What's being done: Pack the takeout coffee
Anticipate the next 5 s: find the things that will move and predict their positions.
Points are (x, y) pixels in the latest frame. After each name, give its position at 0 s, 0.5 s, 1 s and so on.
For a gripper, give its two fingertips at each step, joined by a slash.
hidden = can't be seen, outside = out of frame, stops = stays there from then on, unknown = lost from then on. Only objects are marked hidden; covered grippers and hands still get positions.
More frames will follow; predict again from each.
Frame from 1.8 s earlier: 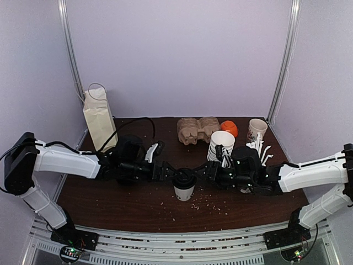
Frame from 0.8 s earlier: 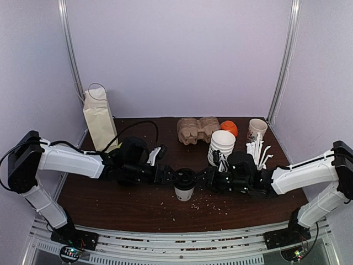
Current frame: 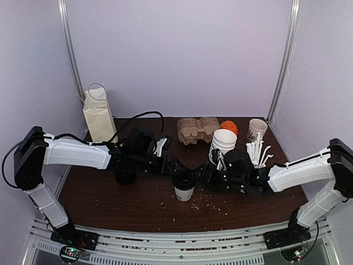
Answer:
stack of white paper cups: (221, 156) (221, 156) (220, 156) (220, 157) (220, 157) (220, 158) (215, 160) (214, 161) (216, 162) stops
robot's left gripper: (173, 171)/(186, 170) (173, 172)/(184, 172) (171, 173)/(184, 174) (168, 174)/(182, 174) (169, 176)/(180, 176) (165, 177)/(180, 178) (163, 173)/(179, 175) (163, 169)/(180, 174) (162, 165)/(180, 171) stops
robot's right gripper: (190, 174)/(199, 180) (190, 174)/(197, 179) (190, 175)/(198, 182) (190, 178)/(199, 184) (190, 178)/(196, 183) (191, 179)/(201, 185) (191, 168)/(202, 174) (197, 167)/(209, 171) (202, 161)/(213, 163) (209, 132)/(222, 133) (209, 145)/(222, 145)

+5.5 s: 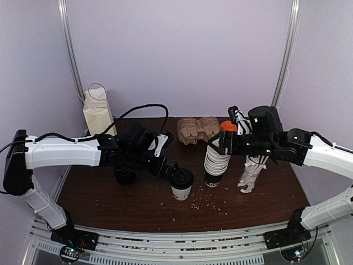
white coffee cup with black lid: (181, 184) (181, 184) (181, 184) (180, 183) (159, 175) (111, 161) (98, 164) (91, 170) (92, 175) stops
robot's left gripper: (162, 165)/(181, 173) (170, 169)/(189, 182) (171, 169)/(190, 182) (173, 169)/(188, 180) (151, 162)/(168, 172) (98, 149)/(117, 153) (83, 152)/(101, 155) (80, 163)/(97, 163) (79, 167)/(99, 164) (73, 150)/(94, 144) (77, 105)/(98, 99)
robot's right gripper: (209, 142)/(223, 143) (218, 140)/(232, 141) (217, 145)/(231, 146) (217, 146)/(231, 147) (217, 145)/(230, 147) (215, 145)/(228, 146) (214, 145)/(227, 145) (213, 146)/(226, 147) (212, 146)/(225, 146) (213, 146)/(226, 145) (217, 132)/(232, 132)

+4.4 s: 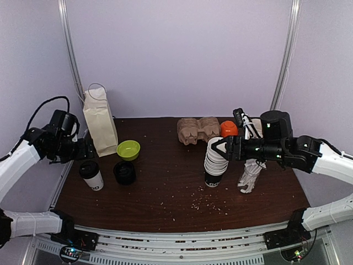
brown pulp cup carrier stack: (199, 130) (199, 130) (199, 130) (199, 130) (199, 130) (201, 132) (201, 135) (201, 135) (198, 137) (193, 139) (189, 142)
robot's left gripper: (75, 156)/(96, 152) (73, 108)/(94, 102) (136, 94)/(157, 93) (169, 107)/(187, 110) (178, 116)/(193, 121) (180, 130)/(189, 135) (178, 135)/(185, 139) (177, 111)/(193, 117) (184, 118)/(195, 128) (189, 126)/(194, 133) (181, 134)/(184, 137)
robot's right gripper: (212, 146)/(225, 146) (217, 133)/(231, 132) (217, 125)/(232, 125) (220, 122)/(236, 123) (221, 122)/(238, 123) (220, 126)/(237, 127) (221, 124)/(237, 125) (224, 122)/(240, 124) (228, 128)/(244, 129) (229, 128)/(245, 129) (227, 124)/(243, 126)

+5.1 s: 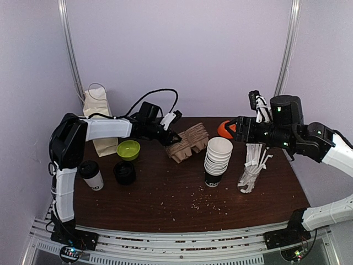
brown pulp cup carrier stack: (188, 142) (183, 151) (182, 152) (181, 151) (173, 145) (166, 138) (168, 137) (171, 136) stops
robot's left gripper: (178, 138)/(181, 141) (173, 147)/(176, 149) (163, 144)/(176, 155) (166, 153)/(178, 165) (170, 154)/(174, 158) (162, 142)/(167, 148) (167, 142)/(173, 151) (166, 136)/(179, 152) (146, 108)/(167, 120) (115, 120)/(135, 121) (110, 123)/(130, 124)
robot's right gripper: (226, 125)/(241, 127) (227, 127)/(241, 129) (228, 124)/(243, 127) (229, 124)/(243, 127) (230, 123)/(244, 126) (232, 128)/(246, 130) (236, 127)/(250, 130) (235, 128)/(248, 131) (216, 123)/(230, 124) (161, 156)/(178, 151) (165, 197)/(181, 185)

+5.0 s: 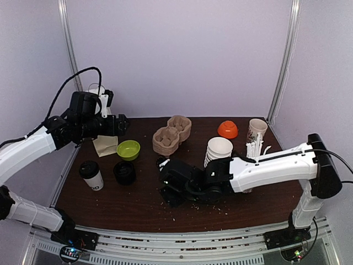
stack of white paper cups: (217, 162) (217, 162) (217, 162) (217, 162) (217, 163) (218, 163) (219, 160) (224, 152) (238, 127) (238, 129) (240, 132)
robot's left gripper: (110, 122)/(130, 123) (118, 134)/(136, 135) (147, 148)/(164, 150) (157, 159)/(173, 160) (155, 164)/(171, 165) (155, 166)/(170, 168) stops
robot's right gripper: (163, 194)/(179, 183) (173, 195)/(197, 181) (205, 143)/(225, 134) (205, 148)/(221, 138) (202, 158)/(215, 149) (204, 162)/(212, 156) (209, 159)/(211, 158) (214, 151)/(216, 150) (231, 119)/(233, 118) (231, 123)/(232, 123) (230, 124)/(241, 123)

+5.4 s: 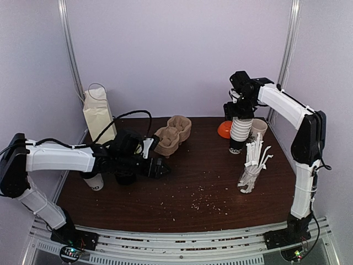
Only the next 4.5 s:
brown pulp cup carrier stack: (172, 135) (172, 135) (172, 135) (172, 135) (172, 135) (174, 136) (182, 143) (191, 153) stops
robot's left gripper: (156, 168)/(170, 171) (148, 161)/(166, 165) (132, 127)/(150, 126) (135, 127)/(152, 126) (147, 127)/(162, 126) (159, 136)/(167, 136) (170, 141)/(173, 141) (173, 153)/(186, 154) (153, 150)/(170, 151) (147, 156)/(164, 157)
robot's right gripper: (227, 119)/(242, 118) (224, 90)/(245, 92) (188, 146)/(208, 141) (186, 150)/(206, 147) (185, 145)/(204, 143) (185, 143)/(204, 142) (188, 146)/(207, 144) (188, 152)/(206, 149) (180, 154)/(194, 151) (176, 160)/(187, 159)

